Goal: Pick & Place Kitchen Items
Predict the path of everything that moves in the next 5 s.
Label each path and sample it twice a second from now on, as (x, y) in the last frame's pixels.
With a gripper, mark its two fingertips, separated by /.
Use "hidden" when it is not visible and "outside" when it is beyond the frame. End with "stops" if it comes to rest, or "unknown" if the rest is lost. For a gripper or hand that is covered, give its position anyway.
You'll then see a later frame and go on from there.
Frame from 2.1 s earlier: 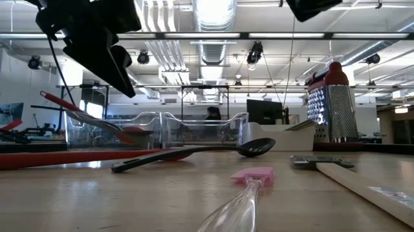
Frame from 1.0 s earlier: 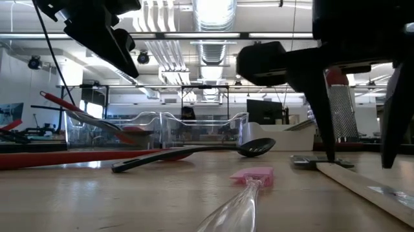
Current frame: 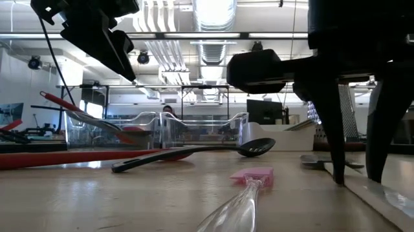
wooden-handled grey spatula: (364, 186) (322, 130) (281, 74) (235, 48) (198, 48) (209, 76) (204, 105) (204, 114) (205, 124) (205, 129) (204, 132)
robot's left gripper: (130, 75)/(119, 69) (130, 75)/(119, 69) (130, 74)/(120, 69) (122, 58)/(114, 51) (114, 44)/(108, 39) (114, 38)/(108, 33) stops
robot's right gripper: (381, 190)/(369, 189) (382, 119)/(371, 120) (301, 54)/(297, 55) (209, 44)/(208, 45) (192, 34)/(193, 35) (199, 65)/(200, 65) (192, 91)/(193, 91) (195, 109)/(196, 109) (199, 118)/(200, 119) (196, 121)/(198, 123) (189, 110)/(192, 113)

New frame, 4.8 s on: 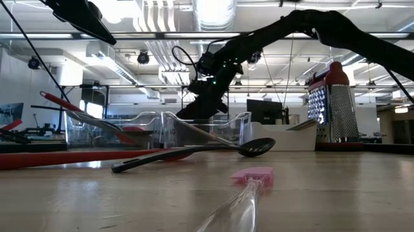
red spoon: (87, 158) (87, 158) (87, 158) (87, 158) (87, 158) (88, 156) (90, 152) (97, 115) (107, 53) (107, 70) (107, 87)
robot's left gripper: (113, 39)/(107, 35) (111, 42)/(106, 36) (107, 60)/(101, 53) (89, 109)/(84, 105) (89, 133)/(85, 130) (84, 154)/(79, 157) (81, 155)/(79, 156) (82, 117)/(80, 117) (96, 53)/(94, 54) (92, 64)/(91, 65) (89, 80)/(88, 81)
robot's right gripper: (194, 120)/(198, 122) (186, 84)/(188, 86) (225, 48)/(225, 49) (253, 7)/(253, 9) (264, 8)/(264, 10) (271, 28)/(271, 29) (271, 29)/(271, 30) (271, 30)/(271, 31) (268, 32)/(268, 32) stops

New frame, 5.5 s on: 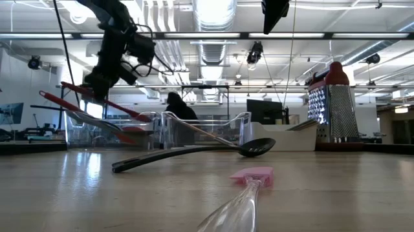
red spoon: (107, 102) (102, 110) (98, 117) (96, 120) stops
pink spatula with clear handle: (241, 202) (241, 202) (241, 202) (241, 202) (241, 202) (241, 202) (241, 202) (241, 202) (223, 202) (178, 200) (146, 194)
robot's left gripper: (98, 96)/(97, 97) (93, 109)/(91, 110) (94, 97)/(87, 104) (100, 74)/(98, 82) (120, 65)/(124, 61) (117, 46)/(113, 44) (111, 36)/(108, 30) (110, 36)/(106, 31) stops
robot's right gripper: (267, 33)/(267, 34) (264, 33)/(264, 33) (262, 32)/(262, 33) (262, 32)/(262, 33) (262, 32)/(262, 33) outside (297, 43)/(294, 44) (270, 40)/(256, 52) (257, 112)/(235, 120) (275, 181)/(246, 175) (263, 181)/(248, 177)

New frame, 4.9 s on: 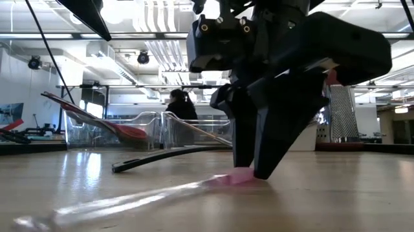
pink spatula with clear handle: (142, 199) (162, 171) (175, 111) (185, 69) (194, 90) (197, 114) (197, 132) (196, 143) stops
robot's right gripper: (266, 181)/(246, 177) (259, 178)/(259, 178) (254, 86)/(254, 86) (221, 84)/(221, 84) (216, 93)/(216, 93) (219, 126)/(219, 126) (218, 131)/(219, 131) (213, 124)/(217, 125) (231, 73)/(234, 78) (320, 22)/(320, 29) (411, 46)/outside

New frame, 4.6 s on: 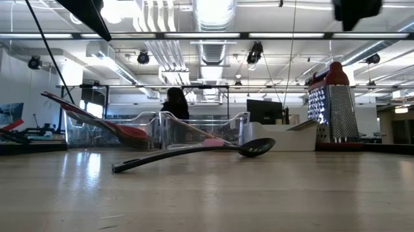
cream-handled knife: hidden hidden hidden hidden hidden hidden (396, 55) (340, 72) (308, 92) (298, 108) (288, 107)
robot's left gripper: (108, 37)/(104, 33) (108, 37)/(104, 33) (103, 44)/(97, 43) (97, 56)/(90, 56) (96, 57)/(89, 57) (97, 57)/(89, 57) (97, 57)/(90, 57) (97, 57)/(90, 57) (97, 57)/(89, 57) (101, 55)/(94, 54) (103, 54)/(97, 52)
robot's right gripper: (344, 24)/(345, 31) outside outside outside outside outside outside (353, 70)/(355, 69) (336, 85)/(338, 84) (332, 106)/(333, 105) (309, 100)/(310, 99)

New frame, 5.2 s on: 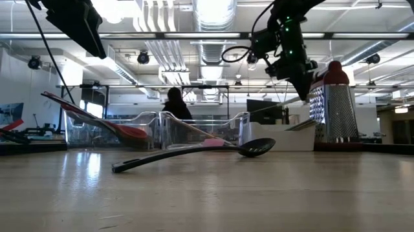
black slotted spoon: (194, 152) (194, 152) (194, 152) (194, 152) (194, 152) (194, 152) (194, 152) (197, 150) (201, 146) (192, 128) (142, 67)
cream-handled knife: (283, 104) (285, 115) (289, 128) stops
robot's left gripper: (103, 54)/(97, 52) (103, 54)/(97, 52) (103, 54)/(97, 52) (101, 55)/(93, 52) (119, 58)/(117, 50) (159, 88)/(166, 81) (177, 126)/(188, 126) (184, 153)/(197, 153) (184, 155)/(189, 156) (159, 131)/(159, 133) (102, 57)/(100, 57)
robot's right gripper: (305, 100)/(306, 99) (303, 111)/(304, 110) (306, 125)/(307, 124) (300, 104)/(305, 101) (300, 58)/(307, 61) (304, 32)/(309, 38) (299, 36)/(305, 41) (299, 37)/(304, 42) (298, 37)/(304, 42) (298, 37)/(303, 43) (300, 43)/(305, 47)

